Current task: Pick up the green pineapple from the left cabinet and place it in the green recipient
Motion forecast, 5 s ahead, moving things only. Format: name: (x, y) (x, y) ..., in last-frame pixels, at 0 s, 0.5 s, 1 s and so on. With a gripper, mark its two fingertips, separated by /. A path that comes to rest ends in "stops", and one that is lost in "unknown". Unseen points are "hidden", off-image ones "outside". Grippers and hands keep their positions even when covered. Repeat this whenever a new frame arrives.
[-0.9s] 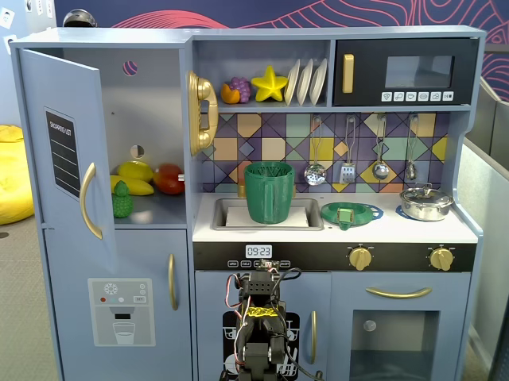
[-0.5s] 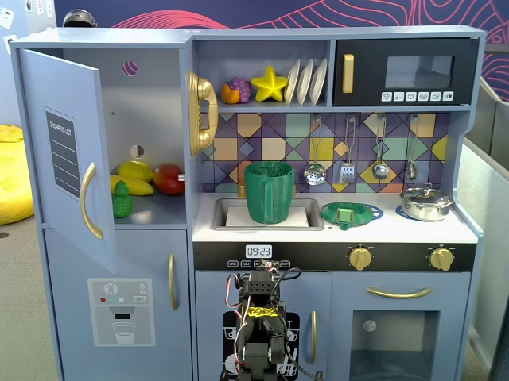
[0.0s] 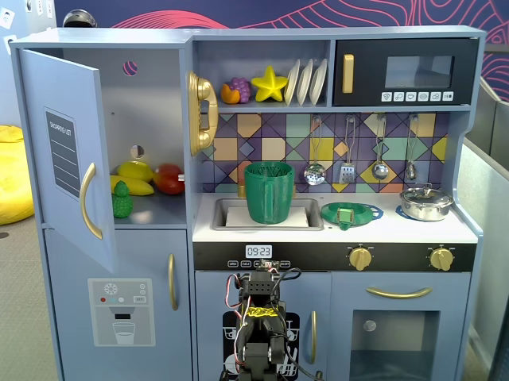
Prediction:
green toy pineapple: (121, 201) (121, 201) (121, 201) (121, 201) (121, 201) (121, 201) (121, 201) (123, 200) (128, 197) (157, 189) (196, 182)
gripper: (271, 336)/(270, 336) (256, 326)/(256, 326) (172, 210)/(154, 218) (158, 185)/(138, 193) (147, 180)/(121, 188) (140, 185)/(111, 193) (135, 187)/(107, 196) (128, 184)/(107, 190) (130, 176)/(122, 179) (149, 172)/(143, 178) (238, 150)/(230, 153)

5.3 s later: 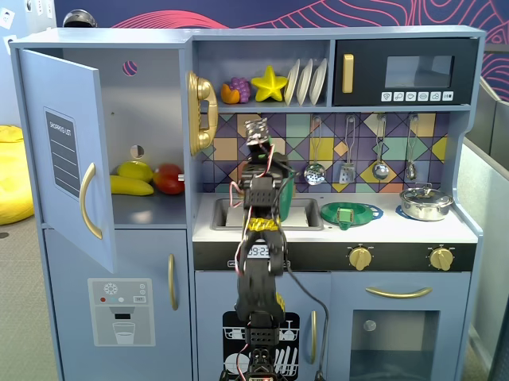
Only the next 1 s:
gripper: (275, 137)/(267, 139) (276, 135)/(269, 137) (277, 139)/(257, 141)

